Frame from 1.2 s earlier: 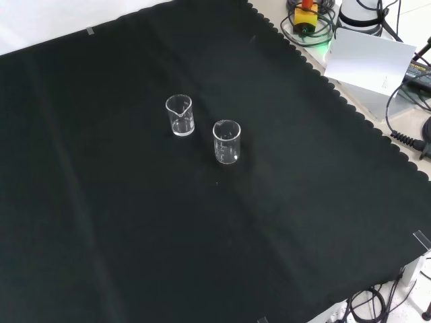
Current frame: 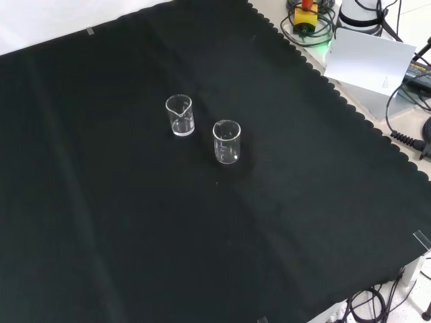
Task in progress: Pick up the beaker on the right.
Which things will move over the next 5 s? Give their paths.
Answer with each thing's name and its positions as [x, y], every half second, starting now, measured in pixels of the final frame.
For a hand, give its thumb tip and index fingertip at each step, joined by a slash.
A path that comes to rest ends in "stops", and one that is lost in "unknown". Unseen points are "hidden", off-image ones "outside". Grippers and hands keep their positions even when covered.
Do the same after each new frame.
white and black robot hand: outside outside outside outside [185, 48]/[138, 39] [189, 62]/[142, 55] [194, 79]/[148, 77] [197, 89]/[150, 90] [198, 96]/[150, 97] [199, 103]/[151, 105] [200, 110]/[152, 112]

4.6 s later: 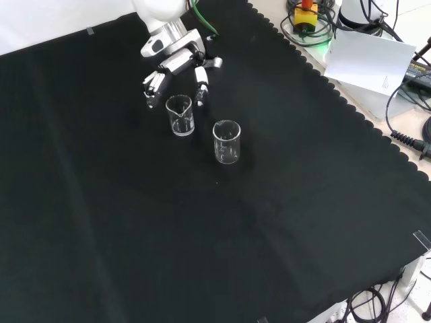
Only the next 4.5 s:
clear glass beaker: [181, 116] [181, 116] [181, 116] [181, 116] [181, 116] [181, 116] [181, 115] [181, 114] [181, 112] [180, 96]
white and black robot hand: [200, 104]/[151, 107] [200, 111]/[153, 113] [200, 114]/[155, 117] [200, 115]/[156, 120] [199, 115]/[154, 120] [198, 117]/[156, 121] [197, 118]/[157, 121] [197, 118]/[158, 119] [197, 118]/[158, 118] [199, 102]/[156, 102]

